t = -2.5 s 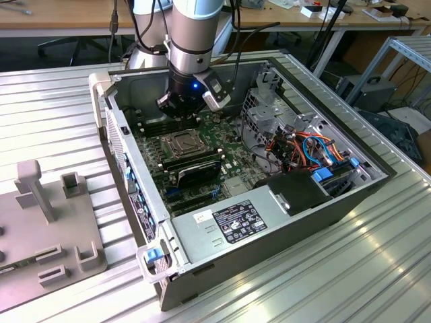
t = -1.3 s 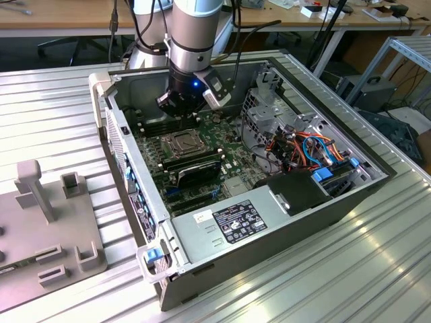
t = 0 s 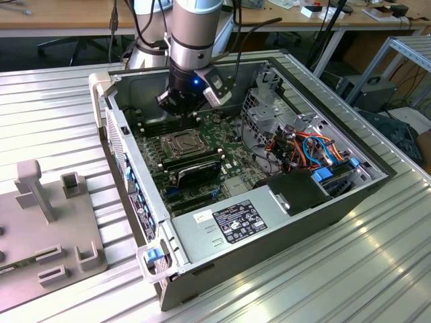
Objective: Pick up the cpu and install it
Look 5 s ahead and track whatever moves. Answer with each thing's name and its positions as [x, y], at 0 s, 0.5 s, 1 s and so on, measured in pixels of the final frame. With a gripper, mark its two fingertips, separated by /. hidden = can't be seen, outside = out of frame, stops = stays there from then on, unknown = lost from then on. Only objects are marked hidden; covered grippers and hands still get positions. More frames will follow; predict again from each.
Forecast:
gripper: [183, 121]/[183, 121] [183, 121]/[183, 121] [183, 121]/[183, 121] [183, 117]/[183, 117] [183, 117]/[183, 118] [183, 118]/[182, 118] [183, 118]/[183, 118] [185, 121]/[184, 121] [187, 124]/[186, 125] [188, 127]/[188, 127] [189, 129]/[189, 129]

